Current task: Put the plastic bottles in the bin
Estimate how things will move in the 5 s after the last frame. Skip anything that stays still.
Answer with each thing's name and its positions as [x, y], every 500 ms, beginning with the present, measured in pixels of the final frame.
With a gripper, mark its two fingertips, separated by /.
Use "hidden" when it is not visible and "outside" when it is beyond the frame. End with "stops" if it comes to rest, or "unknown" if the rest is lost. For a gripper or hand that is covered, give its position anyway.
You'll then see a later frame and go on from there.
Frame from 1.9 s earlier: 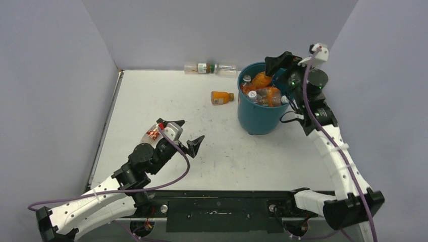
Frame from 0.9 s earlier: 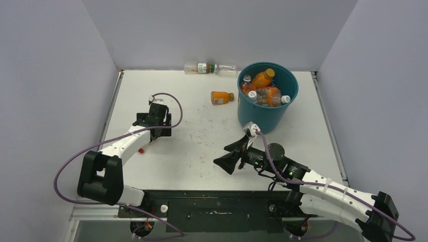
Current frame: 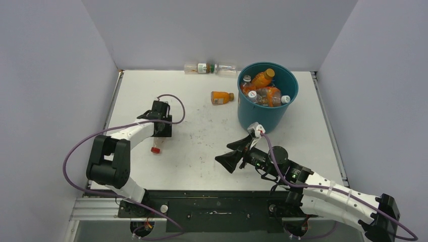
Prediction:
clear bottle with red cap: [158, 137] [172, 110] [186, 121] [190, 125] [197, 126] [214, 122] [201, 137] [199, 137] [202, 141] [212, 152] [212, 146]
robot's left gripper: [156, 135]/[166, 135] [172, 106]/[179, 106] [189, 119]/[190, 119] [192, 123]/[193, 124] [176, 118]/[184, 126] [175, 118]/[188, 143] [199, 131]/[199, 149] [199, 130]/[197, 140] [199, 132]/[200, 142] [212, 150]/[216, 162] [213, 149]/[218, 160]
robot's right gripper: [216, 157]/[227, 145] [202, 163]/[214, 149] [186, 148]/[203, 135] [189, 144]/[198, 136] [197, 143]/[204, 137] [222, 145]/[230, 139] [209, 156]/[216, 149] [207, 157]/[214, 149] [210, 155]/[225, 137] [219, 139]/[235, 123] [207, 140]/[220, 127]

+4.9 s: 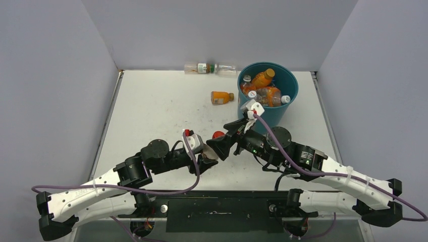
clear bottle with red cap: [211, 148] [215, 140] [239, 119] [262, 103] [278, 93] [279, 95] stops
robot's left gripper: [213, 149]/[218, 160] [205, 139]/[217, 160] [197, 132]/[212, 151] [196, 132]/[210, 152] [198, 134]/[212, 154] [201, 135]/[214, 155] [192, 126]/[210, 140] [185, 105]/[202, 102] [195, 99]/[209, 91] [195, 78]/[200, 66] [195, 75]/[198, 61]
robot's right gripper: [207, 141]/[223, 126] [213, 127]/[221, 121] [295, 55]/[308, 58] [300, 60]/[310, 63] [285, 76]/[294, 78] [275, 76]/[293, 81] [290, 72]/[310, 82] [294, 108]/[310, 117] [277, 133]/[291, 139] [265, 144]/[277, 145] [260, 146]/[273, 148]

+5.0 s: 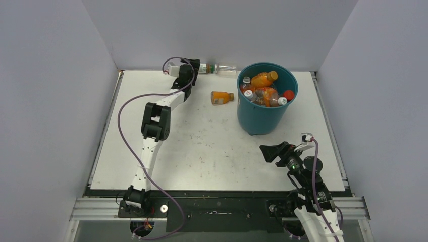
clear bottle with green cap: [200, 68] [200, 68] [201, 67] [200, 67] [197, 69] [182, 72] [180, 89] [178, 106] [175, 115] [174, 114] [188, 106]
robot's left gripper: [194, 75]/[198, 61] [197, 76]/[198, 63] [197, 71]/[196, 60] [195, 70]/[195, 64] [193, 72]/[193, 67] [181, 77]/[181, 72] [176, 85]/[175, 83] [171, 106]/[169, 107] [174, 113]/[170, 114] [172, 113]/[168, 114] [169, 115]/[165, 119]
robot's right gripper: [261, 146]/[273, 148] [259, 145]/[272, 147] [258, 146]/[271, 148] [257, 146]/[270, 149] [257, 146]/[270, 149] [253, 147]/[265, 148] [221, 155]/[233, 146] [194, 139]/[210, 127] [195, 120]/[208, 108] [185, 131]/[190, 122] [196, 126]/[201, 120]

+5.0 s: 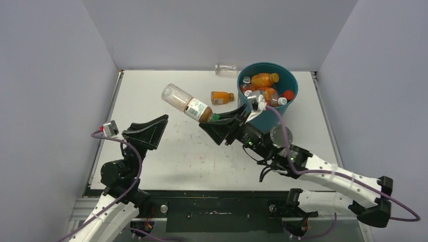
clear bottle with green cap: [189, 105] [203, 119] [213, 131] [205, 140] [200, 142] [200, 144] [205, 129] [205, 131] [208, 126] [243, 92] [279, 65]
robot's left gripper: [167, 114]/[166, 118] [178, 108]/[194, 132] [195, 125]/[200, 152] [202, 127]/[205, 154] [204, 133]/[206, 144] [206, 136]/[209, 148] [210, 131]/[215, 142] [211, 134]/[215, 145] [210, 132]/[216, 145] [197, 119]/[211, 139] [197, 118]/[212, 139]
robot's right gripper: [201, 121]/[207, 116] [235, 131]/[244, 127] [222, 139]/[230, 132] [214, 148]/[221, 140] [209, 152]/[215, 143] [209, 153]/[224, 133] [205, 133]/[223, 118] [200, 126]/[213, 116] [201, 122]/[210, 116] [257, 74]/[270, 73] [286, 49]/[297, 52]

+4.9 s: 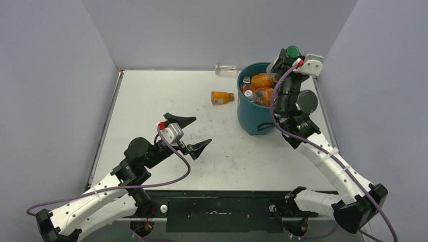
clear bottle with green cap: [281, 64] [265, 76] [260, 83] [258, 83] [257, 83] [256, 85] [255, 85] [255, 85] [255, 85] [257, 86] [261, 86]
teal bin: [266, 97] [265, 97] [266, 97] [267, 97] [268, 98] [269, 98] [269, 98] [269, 98] [269, 98] [271, 98] [275, 99]
robot's left gripper: [196, 118]/[211, 138] [198, 119]/[212, 140] [200, 120]/[214, 140] [201, 121]/[215, 142] [203, 122]/[216, 142] [202, 121]/[216, 141] [194, 118]/[212, 134] [192, 103]/[209, 102] [203, 81]/[219, 86] [215, 86]/[222, 102] [217, 90]/[223, 106]
robot's right gripper: [285, 49]/[297, 52] [273, 63]/[282, 65] [264, 77]/[272, 79] [257, 78]/[266, 78] [250, 77]/[268, 78] [292, 65]/[314, 75] [302, 93]/[317, 108] [306, 100]/[318, 114] [295, 130]/[307, 141] [289, 146]/[305, 155] [287, 149]/[304, 157]

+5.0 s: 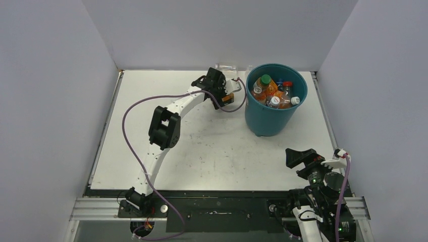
small orange juice bottle: [224, 99] [225, 98] hidden [173, 62] [190, 114] [193, 127] [194, 129] [206, 121] [217, 114] [294, 83] [298, 78]
robot's left gripper: [217, 90]/[223, 106] [218, 94]/[222, 104] [199, 84]/[207, 94] [162, 64]/[179, 69] [187, 113]/[198, 123] [191, 125]/[201, 138] [190, 126]/[200, 139] [191, 127]/[201, 140] [191, 125]/[205, 146] [187, 123]/[203, 141] [189, 123]/[205, 142]
robot's right gripper: [287, 149]/[304, 157] [287, 149]/[303, 157] [293, 145]/[309, 152] [290, 103]/[301, 106] [219, 77]/[236, 72] [202, 118]/[222, 106] [193, 121]/[205, 113] [191, 117]/[199, 113] [194, 118]/[201, 114] [306, 64]/[318, 69] [306, 58]/[316, 62]

